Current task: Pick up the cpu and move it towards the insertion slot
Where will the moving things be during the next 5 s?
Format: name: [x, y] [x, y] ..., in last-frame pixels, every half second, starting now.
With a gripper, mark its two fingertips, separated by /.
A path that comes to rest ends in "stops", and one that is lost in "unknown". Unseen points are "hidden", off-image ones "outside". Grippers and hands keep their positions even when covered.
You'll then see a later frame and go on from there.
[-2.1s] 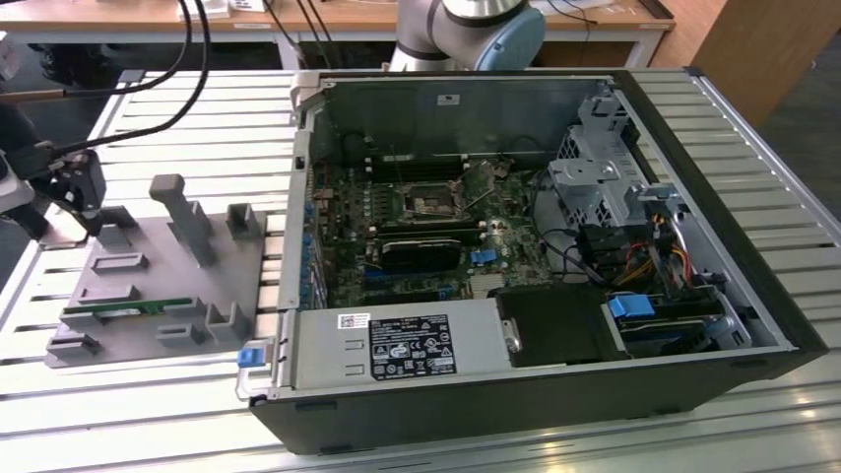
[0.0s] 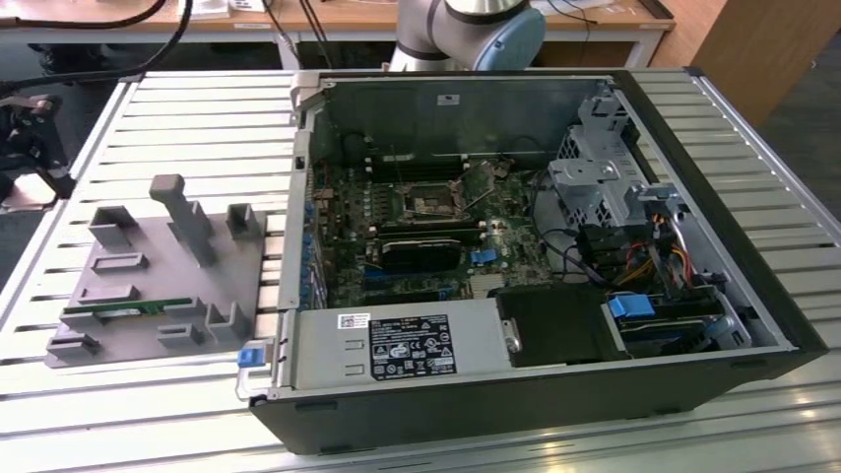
square silver CPU: [29, 193] [18, 178] [9, 164] [9, 157] [9, 149] [9, 142] [9, 134] [16, 133] [24, 133] [34, 132] [45, 131]
gripper: [60, 188]/[8, 191] [51, 176]/outside [41, 162]/outside [30, 146]/outside [21, 133]/outside [27, 131]/outside [41, 130]/outside [50, 130]/outside [60, 130]/[3, 133] [71, 129]/[14, 132] [80, 128]/[24, 130]

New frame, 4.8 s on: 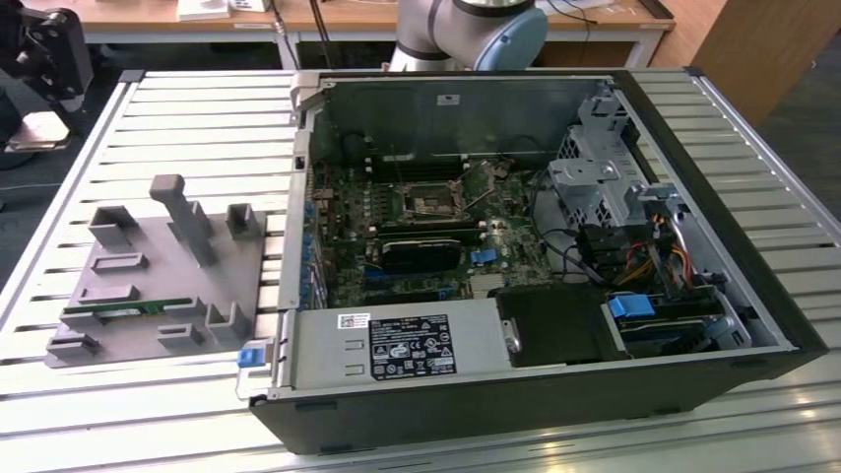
square silver CPU: [39, 131] [53, 130] [65, 128] [76, 127] [92, 126] [108, 125] [124, 124] [141, 123] [157, 121] [173, 120] [194, 118]
gripper: [76, 128]/[19, 131] [88, 127]/[32, 130] [99, 126]/[43, 129] [110, 125]/[55, 128] [123, 125]/[68, 127] [139, 124]/[85, 126] [158, 122]/[104, 125] [173, 121]/[120, 123] [188, 119]/[136, 121] [204, 118]/[153, 120] [220, 116]/[169, 119]

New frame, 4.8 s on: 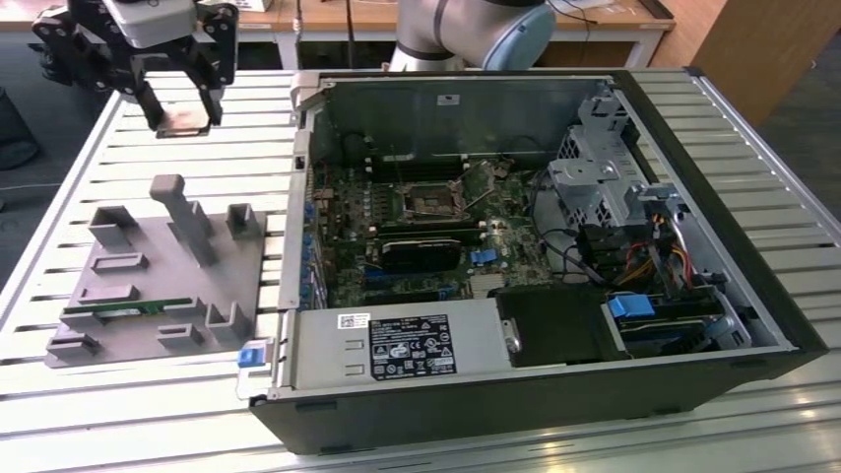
square silver CPU: [183, 120] [211, 116] [235, 114] [249, 111] [264, 109] [279, 106] [295, 104] [313, 101] [326, 100] [341, 99] [351, 99]
gripper: [213, 117]/[162, 119] [230, 115]/[180, 118] [263, 112]/[214, 114] [278, 109]/[230, 111] [293, 107]/[245, 109] [307, 104]/[260, 106] [320, 102]/[274, 104] [338, 100]/[293, 102] [353, 99]/[309, 101] [368, 98]/[324, 100] [375, 99]/[332, 100]

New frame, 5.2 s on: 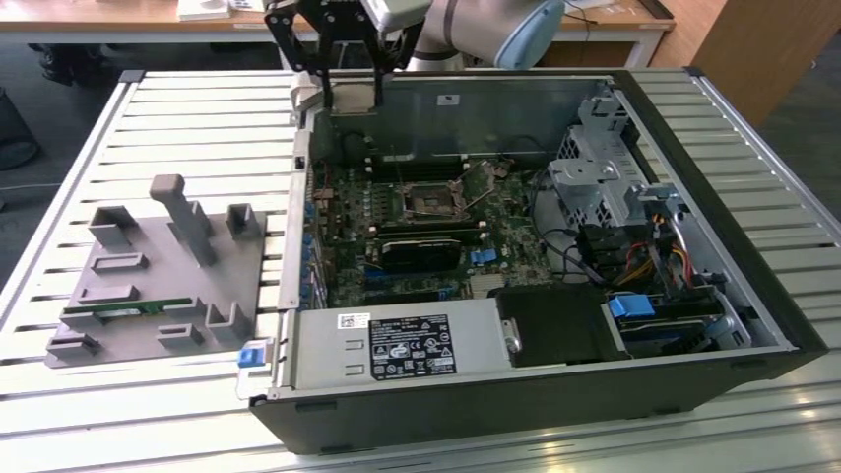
square silver CPU: [353, 99] [361, 99] [368, 99] [377, 99] [386, 98] [389, 96] [396, 93] [405, 91] [413, 91] [422, 91] [431, 91]
gripper: [376, 100]/[333, 101] [383, 100]/[341, 101] [391, 100]/[349, 100] [399, 100]/[358, 100] [408, 100]/[366, 100] [410, 97]/[369, 97] [415, 95]/[374, 94] [425, 93]/[384, 93] [435, 93]/[395, 92] [445, 93]/[404, 93] [454, 94]/[414, 93]

